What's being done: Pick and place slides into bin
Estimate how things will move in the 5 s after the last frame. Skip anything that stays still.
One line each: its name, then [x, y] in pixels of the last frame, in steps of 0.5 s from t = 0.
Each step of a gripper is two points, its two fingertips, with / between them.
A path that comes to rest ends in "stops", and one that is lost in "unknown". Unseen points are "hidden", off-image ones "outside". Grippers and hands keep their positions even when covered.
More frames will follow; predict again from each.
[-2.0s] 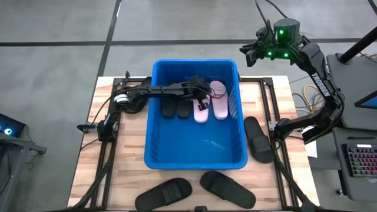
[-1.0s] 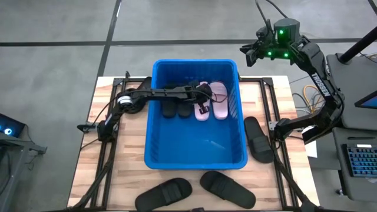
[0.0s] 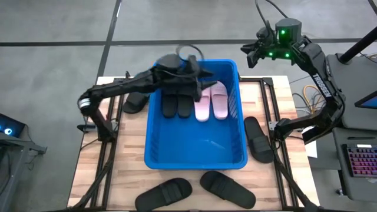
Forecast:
robot's left gripper: [214, 74]/[216, 80] [187, 56]/[189, 66] [157, 57]/[158, 69] [137, 64]/[137, 75] [135, 75]/[135, 86] [125, 75]/[125, 86] [120, 75]/[120, 86] [121, 74]/[121, 85] [121, 73]/[122, 84] [120, 68]/[123, 78] [121, 63]/[126, 72]
robot's right gripper: [240, 49]/[242, 48] [246, 49]/[247, 47] [263, 89]/[259, 86] [237, 103]/[231, 94] [211, 108]/[208, 103] [230, 111]/[229, 106] [252, 116]/[254, 110] [247, 115]/[248, 110] [232, 107]/[234, 102] [250, 95]/[252, 90] [257, 106]/[264, 105]

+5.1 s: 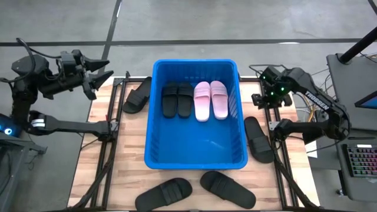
robot's right gripper: [258, 109]/[265, 109] [259, 115]/[265, 116] [257, 129]/[263, 129] [258, 133]/[262, 130] [258, 139]/[259, 137] [254, 129]/[255, 126] [263, 130]/[263, 125] [264, 142]/[267, 135] [258, 143]/[262, 137] [253, 144]/[257, 137] [252, 142]/[254, 135]

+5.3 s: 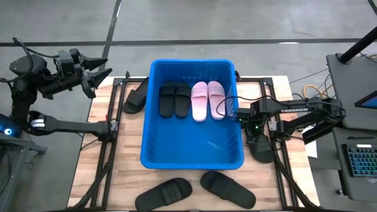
large black slide: [259, 140] [259, 140] [259, 140] [259, 140] [259, 141] [260, 142] [260, 143] [261, 140] [261, 135] [261, 131] [254, 103]
robot's left gripper: [121, 61]/[126, 69] [121, 60]/[125, 69] [121, 60]/[126, 69] [121, 58]/[126, 67] [120, 58]/[125, 66] [120, 58]/[125, 67] [119, 58]/[123, 66] [118, 56]/[122, 64] stops
robot's right gripper: [253, 145]/[256, 138] [252, 144]/[255, 138] [263, 140]/[266, 134] [261, 140]/[264, 134] [256, 142]/[257, 136] [255, 143]/[257, 137] [259, 149]/[261, 143] [260, 147]/[261, 145] [263, 145]/[263, 145] [258, 135]/[258, 135] [254, 112]/[254, 112]

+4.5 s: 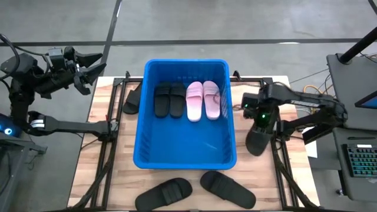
large black slide: [261, 131] [254, 103] [232, 75] [189, 62] [176, 82] [199, 112] [216, 130] [215, 131] [195, 123] [174, 112] [179, 110]
robot's left gripper: [117, 56]/[121, 64] [117, 54]/[121, 62] [116, 54]/[120, 63] [116, 57]/[120, 65] [105, 56]/[109, 65] stops
robot's right gripper: [258, 135]/[258, 135] [254, 112]/[254, 112] [236, 68]/[236, 68] [185, 62]/[185, 62] [193, 80]/[193, 80] [214, 115]/[214, 115] [236, 128]/[235, 128] [235, 128]/[235, 128] [213, 121]/[213, 121] [169, 106]/[169, 106] [180, 98]/[180, 98]

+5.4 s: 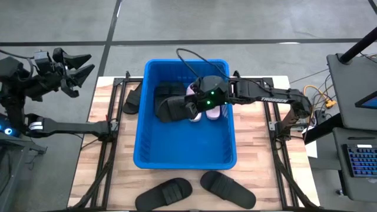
large black slide: [183, 108] [179, 112] [184, 120] [184, 128] [183, 131] [183, 128] [183, 128] [182, 128] [182, 125] [183, 123] [183, 122]
robot's right gripper: [182, 106]/[182, 106] [175, 109]/[175, 109] [180, 116]/[180, 116] [176, 123]/[177, 123] [177, 126]/[177, 126] [178, 121]/[178, 121] [178, 121]/[180, 121] [174, 119]/[179, 121] [178, 119]/[183, 120] [178, 116]/[184, 117] [179, 114]/[184, 114]

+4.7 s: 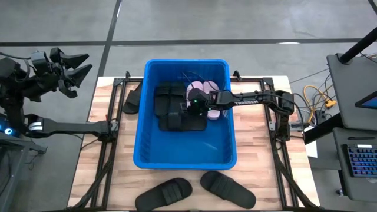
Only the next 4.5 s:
large black slide: [183, 122] [183, 122] [183, 122] [183, 123] [185, 127] [188, 131] stops
robot's right gripper: [179, 113]/[184, 114] [179, 113]/[184, 114] [175, 114]/[179, 114] [178, 115]/[179, 116] [178, 125]/[178, 125] [182, 124]/[182, 124] [184, 121]/[184, 121] [183, 120]/[186, 121] [182, 121]/[188, 123] [181, 118]/[187, 120]

